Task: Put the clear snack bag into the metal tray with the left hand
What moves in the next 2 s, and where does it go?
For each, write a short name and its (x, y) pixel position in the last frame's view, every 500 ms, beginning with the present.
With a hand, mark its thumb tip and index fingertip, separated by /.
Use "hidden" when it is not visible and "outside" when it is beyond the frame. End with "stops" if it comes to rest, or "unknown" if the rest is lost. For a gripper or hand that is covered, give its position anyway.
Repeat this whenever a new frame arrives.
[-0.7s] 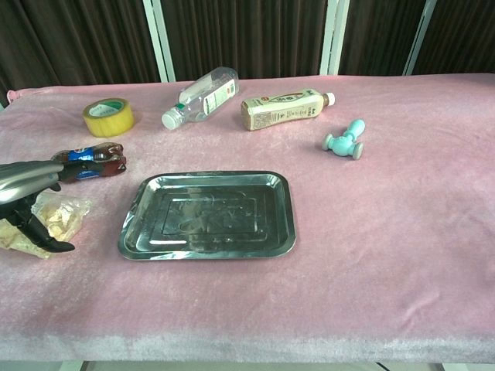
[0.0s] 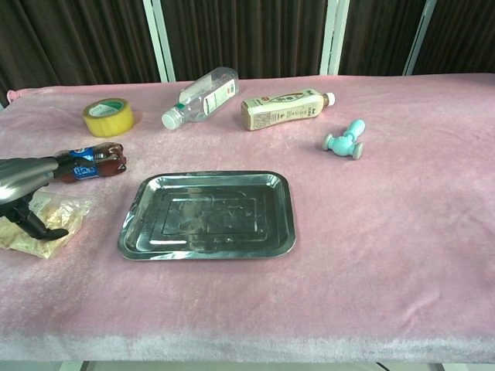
clear snack bag: (39, 223) (28, 227) (72, 198) (179, 179) (226, 180)
left robot hand: (67, 231)/(94, 164) (60, 213)/(80, 190) (88, 178)/(111, 165) (184, 145)/(201, 119) (176, 151)/(192, 97)

